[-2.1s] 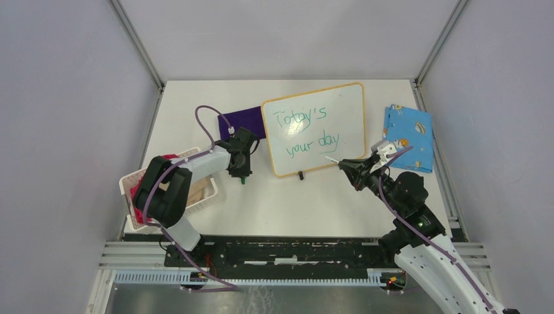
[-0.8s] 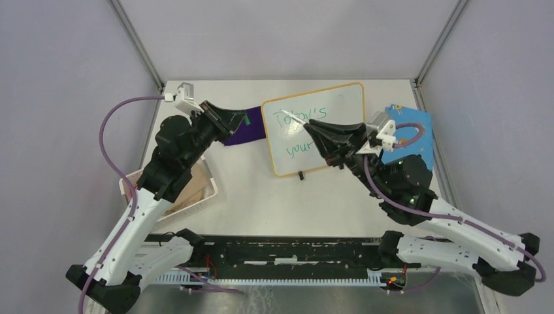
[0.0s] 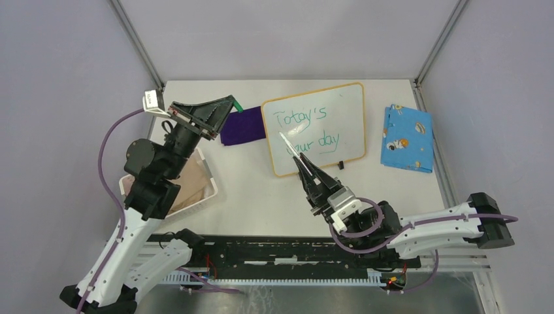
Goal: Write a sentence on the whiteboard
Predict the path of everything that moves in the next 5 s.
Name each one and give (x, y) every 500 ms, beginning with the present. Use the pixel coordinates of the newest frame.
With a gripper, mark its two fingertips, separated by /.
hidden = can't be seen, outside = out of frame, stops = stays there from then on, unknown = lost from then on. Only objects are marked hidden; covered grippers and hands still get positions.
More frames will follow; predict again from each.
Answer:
green marker cap: (236, 104) (248, 109) (262, 116) (265, 119) stops
robot's left gripper: (234, 97)/(233, 96) (247, 103)/(247, 101) (260, 109)/(260, 107) (263, 113)/(262, 111) (265, 114)/(264, 113) (266, 115)/(265, 114) (267, 116)/(266, 114) (266, 116)/(266, 114) (262, 115)/(262, 114) stops

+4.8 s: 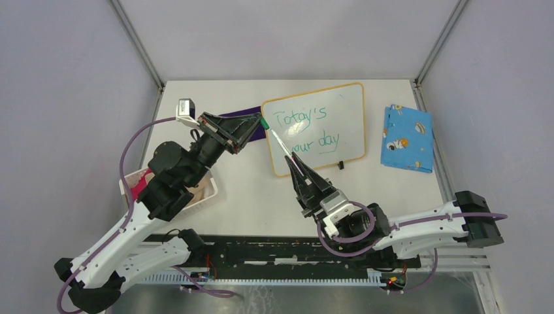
white marker pen: (287, 151) (287, 151) (287, 151) (285, 151) (284, 151) (288, 151) (294, 146) (296, 144) (299, 141) (299, 141) (295, 144)
green marker cap: (264, 122) (265, 122) (266, 122) (266, 123) (266, 124) (273, 127) (281, 121) (283, 120) (285, 119) (284, 119) (279, 123)
robot's left gripper: (260, 115)/(260, 114) (261, 114)/(260, 113) (262, 115)/(262, 114) (263, 116)/(263, 115) (262, 117)/(262, 115) (271, 120)/(271, 119) (283, 121)/(283, 120) (287, 124)/(287, 123) (298, 146)/(300, 142) (275, 128)/(279, 123) (279, 126)/(288, 124)
robot's right gripper: (287, 155)/(291, 153) (287, 155)/(291, 153) (287, 155)/(291, 153) (286, 155)/(289, 153) (285, 155)/(289, 153) (287, 151)/(290, 149) (292, 144)/(295, 143) (295, 143)/(298, 141) (295, 140)/(298, 139) (299, 143)/(303, 141) (297, 147)/(300, 145)

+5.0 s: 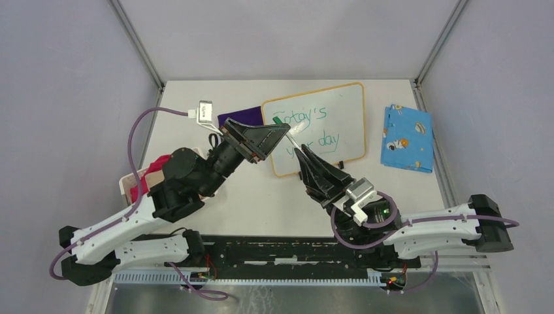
white marker pen: (295, 144) (298, 145) (302, 146) (306, 147) (309, 148) (306, 148) (303, 149) (299, 150) (281, 153) (257, 168) (247, 184)
green marker cap: (280, 123) (281, 125) (286, 125) (291, 126) (294, 126) (289, 127) (285, 128) (281, 129) (266, 134) hidden hidden
robot's left gripper: (279, 126)/(288, 124) (283, 124)/(289, 123) (289, 121)/(290, 121) (295, 120)/(295, 120) (301, 120)/(301, 120) (294, 122)/(294, 122) (302, 147)/(305, 146) (297, 142)/(299, 142) (285, 140)/(286, 140) (254, 163)/(256, 163) (242, 176)/(244, 176)
robot's right gripper: (297, 147)/(301, 145) (300, 149)/(303, 147) (303, 149)/(306, 147) (306, 148)/(309, 146) (309, 146)/(312, 144) (306, 147)/(309, 145) (307, 146)/(310, 143) (299, 151)/(302, 149) (286, 168)/(303, 152) (301, 190)/(321, 171) (310, 189)/(331, 174)

